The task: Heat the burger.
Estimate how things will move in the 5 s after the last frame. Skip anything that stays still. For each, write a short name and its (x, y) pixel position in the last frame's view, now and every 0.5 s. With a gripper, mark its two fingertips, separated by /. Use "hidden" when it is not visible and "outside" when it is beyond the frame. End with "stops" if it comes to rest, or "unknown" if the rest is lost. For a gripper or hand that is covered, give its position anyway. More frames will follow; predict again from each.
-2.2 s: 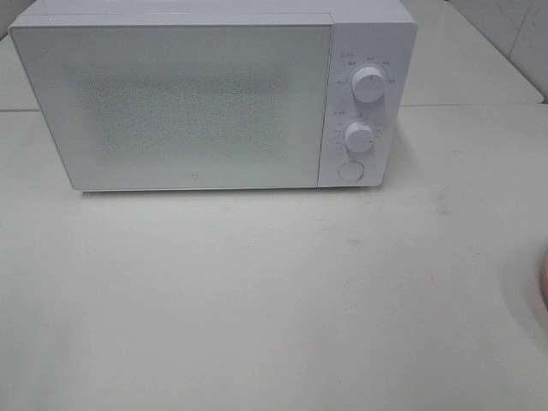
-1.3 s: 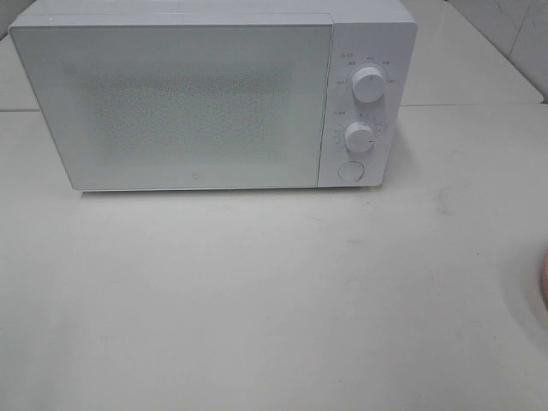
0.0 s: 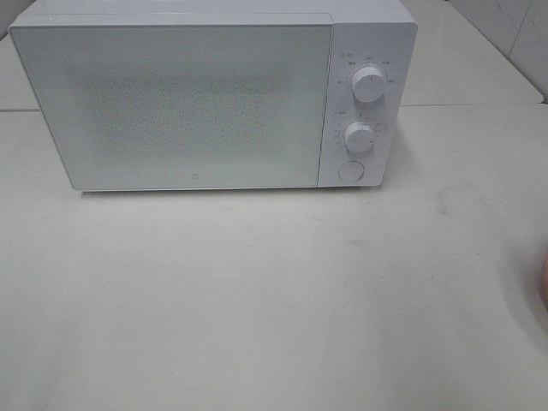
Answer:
black robot gripper: outside outside (452, 103)/(462, 103) (402, 146)/(412, 148) (373, 176)/(383, 180) (367, 187)/(377, 189) (382, 180)/(388, 176) (386, 193)/(389, 190) (363, 191)/(366, 188) (352, 182)/(355, 178) (348, 175)/(350, 171)

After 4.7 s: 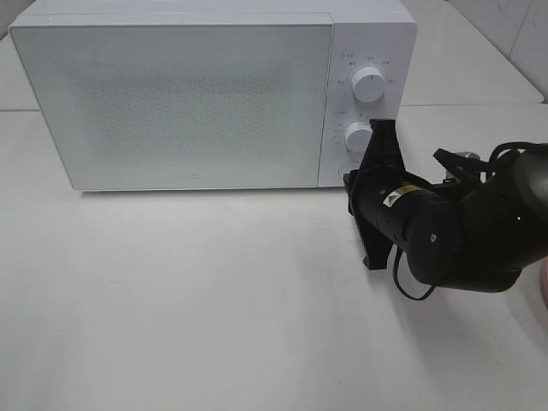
white microwave door: (182, 106) (182, 106) (182, 106) (182, 106) (182, 106) (152, 163) (106, 190) (101, 193) stops
black robot gripper: (348, 178)/(350, 175) (348, 172)/(350, 169) (350, 171)/(353, 168) (349, 171)/(351, 168) (347, 171)/(349, 168) (346, 171)/(348, 168) (346, 171)/(348, 168) (347, 171)/(350, 167) (351, 177)/(354, 174) (352, 192)/(355, 188) (371, 235)/(375, 231)

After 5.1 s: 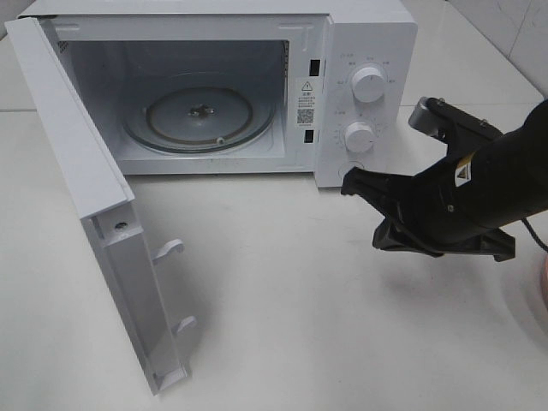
black robot gripper: (376, 245)/(381, 241) (427, 313)/(439, 308) (457, 325)/(473, 318) outside outside outside outside (515, 322)/(546, 300) (546, 315)/(546, 295) (546, 304)/(546, 290) (546, 294)/(546, 284)

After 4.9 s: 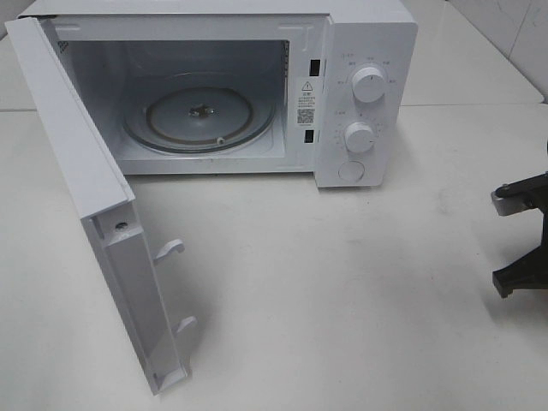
pink plate: hidden hidden hidden hidden hidden (520, 227) (477, 233) (435, 242) (393, 245) (352, 249) (324, 231)
burger: hidden hidden hidden hidden hidden (516, 180) (484, 185) (430, 191) (374, 194) (322, 198) (294, 185)
black robot gripper: (546, 295)/(546, 285) (546, 289)/(546, 279) (546, 283)/(546, 273) (546, 280)/(546, 270) (535, 277)/(537, 268) (507, 272)/(509, 261) (491, 246)/(495, 229) (462, 232)/(466, 212) (420, 233)/(422, 215) (379, 236)/(379, 219) (359, 214)/(357, 197)

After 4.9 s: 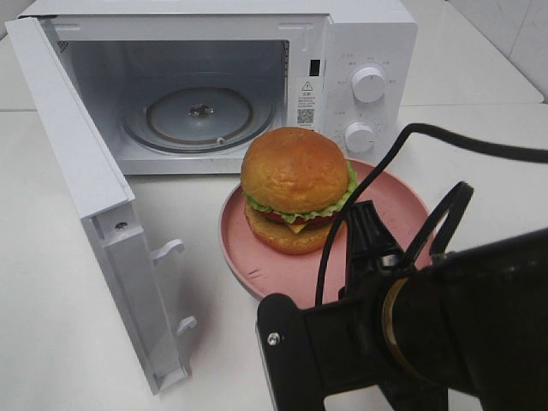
pink plate: (326, 237) (316, 208) (313, 202) (304, 202) (295, 201) (287, 197) (275, 185) (255, 169) (238, 156) (215, 145) (203, 129)
burger: (296, 190) (286, 167) (277, 164) (267, 164) (257, 165) (250, 161) (241, 149) (225, 136) (211, 125) (192, 116) (184, 98)
black robot gripper: (360, 221)/(359, 204) (352, 186)/(350, 170) (356, 173)/(355, 157) (353, 167)/(352, 150) (350, 161)/(349, 144) (347, 154)/(347, 137) (335, 141)/(335, 125) (307, 126)/(307, 110) (282, 112)/(282, 98) (256, 102)/(256, 89) (242, 92)/(242, 81)

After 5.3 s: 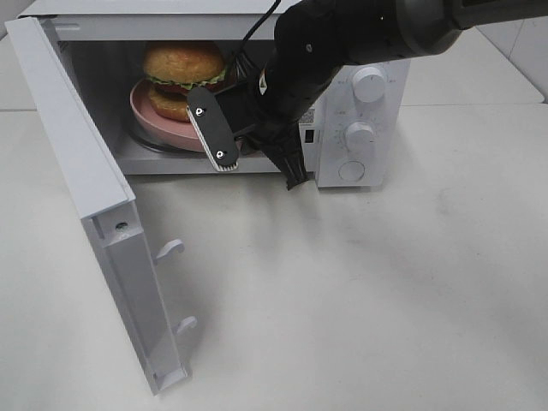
pink plate: (200, 115) (207, 112) (212, 112) stops
burger: (184, 80) (192, 79) (196, 83) stops
black robot gripper: (238, 87)/(238, 77) (237, 90)/(237, 80) (235, 93)/(235, 83) (236, 111)/(236, 76) (238, 138)/(239, 64) (246, 162)/(250, 55) (265, 179)/(275, 53) (297, 190)/(311, 56) (339, 213)/(363, 83) (396, 225)/(437, 134) (464, 228)/(507, 171)

